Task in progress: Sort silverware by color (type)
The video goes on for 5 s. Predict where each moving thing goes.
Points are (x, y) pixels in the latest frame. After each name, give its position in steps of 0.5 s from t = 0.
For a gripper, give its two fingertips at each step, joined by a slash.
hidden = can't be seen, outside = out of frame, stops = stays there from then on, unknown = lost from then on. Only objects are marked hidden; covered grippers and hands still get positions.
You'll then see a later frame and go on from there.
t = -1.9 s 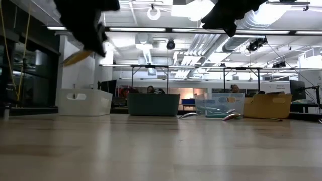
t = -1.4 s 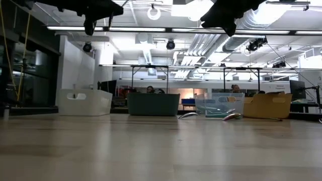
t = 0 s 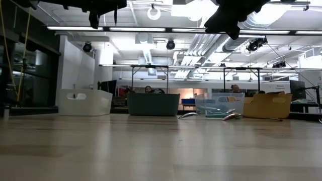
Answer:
shiny metal spoon: (116, 7) (117, 2) (117, 2) (122, 5) (94, 53) (84, 84) hidden hidden hidden hidden hidden
robot's left gripper: (127, 3)/(127, 3) outside outside (129, 1)/(130, 1) (97, 58)/(97, 58) (86, 87)/(86, 87) (85, 99)/(85, 99) (83, 99)/(86, 99) (112, 45)/(116, 41) outside (121, 1)/outside

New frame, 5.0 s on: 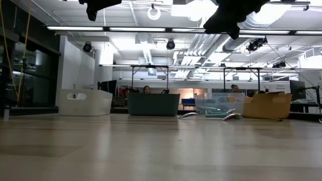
shiny metal spoon: (250, 117) (250, 117) (250, 117) (249, 117) (248, 117) (248, 117) (248, 117) (247, 117) (248, 115) (251, 101) (236, 62)
robot's right gripper: (204, 28)/(205, 33) (221, 50)/(223, 54) (246, 95)/(243, 94) (243, 116)/(241, 116) (241, 113)/(239, 113) (241, 110)/(241, 110) (243, 111)/(239, 111) (243, 119)/(239, 118) (241, 119)/(241, 119) (247, 104)/(247, 104) (236, 62)/(236, 62)

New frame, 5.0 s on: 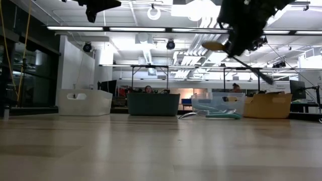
shiny metal spoon: (235, 59) (203, 31) (181, 14) (170, 10) (169, 9) (168, 9) (168, 9) (168, 9) (168, 8) (168, 8) hidden
robot's left gripper: (121, 4)/outside (121, 3)/outside (121, 3)/outside (151, 10)/(151, 2) (160, 16)/(161, 7) (160, 15)/(161, 7) (160, 15)/(161, 7) (161, 16)/(161, 3) (176, 16)/outside (178, 19)/(178, 17) (154, 28)/(155, 27)
robot's right gripper: (232, 59)/(232, 60) (181, 6)/(181, 6) (181, 5)/(181, 5) (167, 0)/(167, 0) outside outside outside outside outside outside outside/(181, 4)

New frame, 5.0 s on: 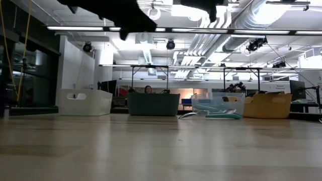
shiny metal spoon: hidden hidden (101, 21) (97, 57) (91, 89) hidden hidden hidden hidden hidden hidden
robot's left gripper: (157, 29)/(158, 27) (116, 16)/(117, 15) (110, 23)/(111, 22) (93, 72)/(94, 72) (85, 100)/(86, 100) (82, 101)/(84, 101) (88, 92)/(95, 91) (112, 14)/(114, 4) outside outside outside
robot's right gripper: outside/(179, 2) (196, 6)/(197, 16) (195, 5)/(197, 15) (195, 6)/(197, 16) (195, 6)/(197, 16) (195, 6)/(197, 16) (196, 8)/(198, 18) (194, 5)/(197, 15) stops

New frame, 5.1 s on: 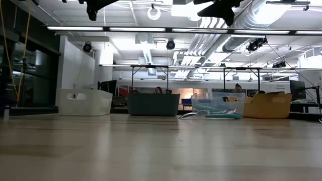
teal-handled utensil: (211, 116) (211, 116) (211, 116) (211, 116) (211, 116) (211, 116) (213, 116) (231, 112) (242, 83) (190, 24) (188, 14)
robot's right gripper: (194, 4)/(197, 15) (193, 1)/(195, 12) (193, 33)/(196, 43) (205, 95)/(204, 95) (199, 110)/(195, 108) (204, 118)/(200, 116) (202, 118)/(202, 118) (217, 113)/(216, 113) (222, 78)/(222, 79) (185, 18)/(185, 19) (182, 0)/(182, 1)

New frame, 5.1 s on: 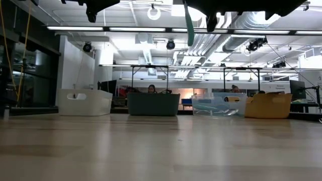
teal-handled utensil: (187, 12) (187, 12) (187, 12) (187, 12) (187, 12) (188, 16) (199, 42) (217, 82) (219, 97) (219, 107) (219, 108)
robot's right gripper: (182, 0)/(182, 1) (182, 0)/(182, 1) (182, 0)/(182, 1) (182, 0)/(182, 1) (182, 0)/(182, 1) (182, 5)/(182, 6) (190, 31)/(190, 31) (209, 82)/(209, 82) (211, 93)/(211, 93) (209, 90)/(212, 90) (217, 49)/(218, 53)

